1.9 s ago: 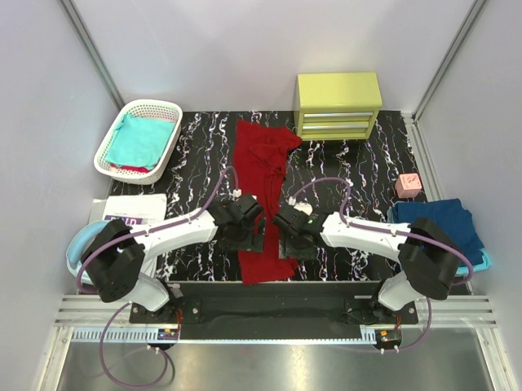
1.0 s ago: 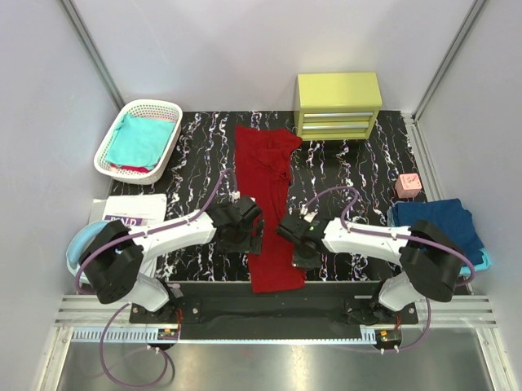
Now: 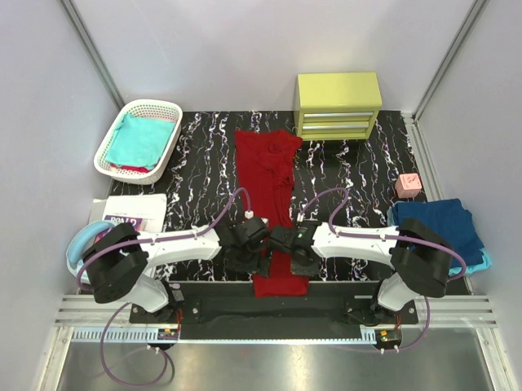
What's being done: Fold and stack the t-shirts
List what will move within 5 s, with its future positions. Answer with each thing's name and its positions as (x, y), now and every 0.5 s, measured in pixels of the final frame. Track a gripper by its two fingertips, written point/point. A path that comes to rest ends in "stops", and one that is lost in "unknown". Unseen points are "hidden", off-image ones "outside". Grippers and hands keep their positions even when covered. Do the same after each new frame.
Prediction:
red t-shirt: (270, 210) (270, 210) (270, 209) (269, 207) (269, 198) (269, 185) (268, 178) stops
left gripper: (263, 275)/(270, 251) (266, 275)/(272, 252) (265, 273)/(270, 254) (256, 266)/(261, 257) (251, 249)/(256, 244) (247, 222)/(252, 219) (243, 194)/(250, 190) (248, 190)/(249, 166) (249, 203)/(249, 174) (262, 221)/(264, 193) (265, 224)/(268, 196)
right gripper: (293, 274)/(293, 259) (296, 276)/(295, 261) (297, 274)/(296, 261) (294, 266)/(293, 257) (293, 249)/(291, 242) (295, 219)/(291, 213) (292, 191)/(287, 186) (290, 190)/(290, 170) (294, 202)/(294, 175) (292, 214)/(293, 187) (287, 217)/(289, 190)

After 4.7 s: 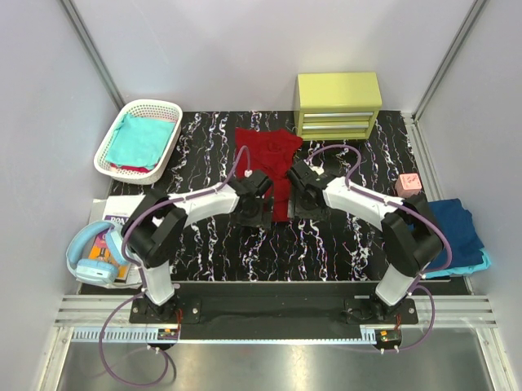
red t-shirt: (268, 175) (267, 174) (266, 173) (264, 168) (262, 163) (262, 161) (262, 161) (262, 161) (262, 161) (261, 162) (261, 173)
left gripper: (266, 228)/(270, 200) (264, 221)/(266, 193) (262, 215)/(263, 188) (254, 208)/(256, 181) (246, 200)/(247, 174) (245, 190)/(244, 162) (246, 179)/(243, 148) (248, 170)/(245, 142) (248, 172)/(246, 150) (244, 177)/(244, 161) (241, 204)/(243, 193)
right gripper: (290, 218)/(292, 190) (284, 217)/(286, 189) (276, 214)/(278, 186) (275, 205)/(276, 179) (274, 196)/(275, 172) (275, 187)/(276, 162) (275, 177)/(278, 149) (278, 171)/(281, 144) (281, 170)/(284, 147) (285, 174)/(287, 155) (290, 182)/(292, 163)

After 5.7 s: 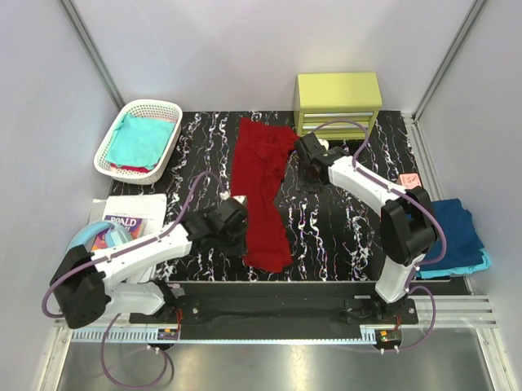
red t-shirt: (261, 192) (260, 202) (260, 202) (260, 201) (257, 198) (254, 194) (246, 189) (241, 186) stops
left gripper: (241, 256)/(245, 248) (246, 266)/(248, 234) (253, 223)/(252, 194) (257, 186)/(255, 160) (251, 174)/(250, 155) (245, 166)/(244, 151) (241, 172)/(238, 150) (239, 183)/(234, 156) (240, 205)/(237, 176) (241, 207)/(237, 179) (241, 210)/(237, 182)
right gripper: (298, 191)/(300, 170) (293, 193)/(295, 166) (278, 175)/(279, 148) (266, 161)/(267, 133) (272, 164)/(273, 136) (277, 167)/(277, 139) (274, 169)/(274, 141) (269, 170)/(270, 142) (261, 170)/(262, 142) (250, 168)/(250, 140) (251, 173)/(252, 147)

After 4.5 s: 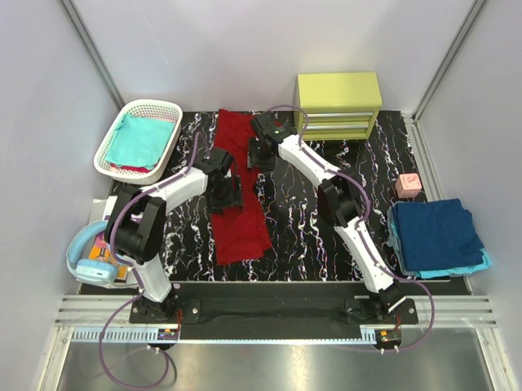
red t-shirt: (241, 186) (241, 186) (244, 187) (248, 187) (249, 187) (250, 187) stops
left gripper: (241, 207)/(237, 178) (241, 210)/(237, 182) (242, 214)/(238, 184) (244, 218)/(240, 187) (251, 215)/(247, 183) (253, 218)/(250, 186) (247, 226)/(244, 194) (246, 230)/(243, 198) (245, 234)/(242, 203) (245, 234)/(243, 203) (244, 225)/(241, 193)
right gripper: (250, 168)/(250, 140) (250, 173)/(251, 147) (259, 174)/(260, 151) (268, 176)/(269, 156) (271, 174)/(275, 150) (271, 193)/(273, 165) (271, 239)/(268, 210) (266, 246)/(263, 217) (263, 250)/(260, 224) (268, 255)/(266, 230) (271, 247)/(271, 222)

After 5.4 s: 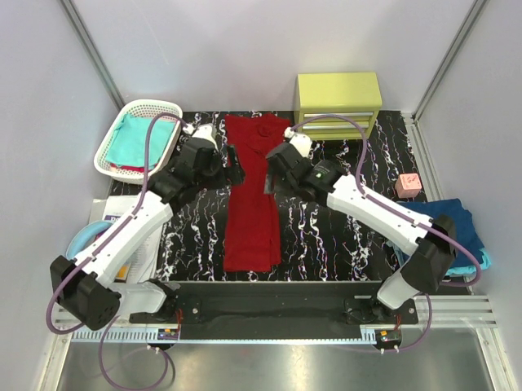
left gripper: (240, 183)/(232, 147) (240, 211)/(234, 176) (240, 238)/(237, 205) (241, 251)/(239, 218) (242, 252)/(241, 219) (244, 253)/(241, 220) (245, 255)/(243, 222) (246, 257)/(244, 224) (247, 260)/(245, 228) (246, 264)/(246, 234) (239, 266)/(241, 242)
right gripper: (267, 193)/(270, 164) (270, 220)/(271, 192) (274, 247)/(272, 220) (271, 258)/(269, 231) (264, 255)/(263, 228) (272, 262)/(269, 238) (271, 262)/(269, 238) (269, 260)/(268, 237) (269, 258)/(268, 236) stops

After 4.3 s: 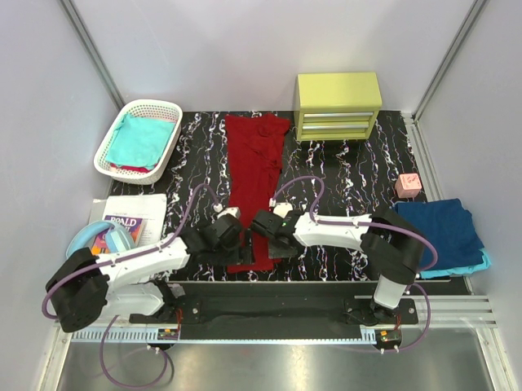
red t-shirt: (253, 190) (253, 190) (253, 190) (253, 190) (253, 190) (253, 190) (253, 190) (253, 190) (254, 187) (257, 179) (260, 170)
left gripper: (249, 263)/(248, 231) (241, 265)/(243, 239) (234, 268)/(238, 247) (233, 267)/(237, 250) (237, 265)/(242, 249) (236, 266)/(241, 252) (234, 268)/(239, 257) (233, 270)/(238, 261) (234, 264)/(239, 256) (234, 244)/(240, 237) (236, 211)/(243, 205)
right gripper: (270, 257)/(268, 236) (272, 257)/(270, 238) (274, 257)/(272, 240) (274, 257)/(273, 241) (275, 257)/(273, 243) (275, 257)/(273, 245) (275, 258)/(274, 247) (276, 258)/(274, 249) (280, 254)/(278, 247) (288, 234)/(284, 228) (289, 201)/(284, 196)

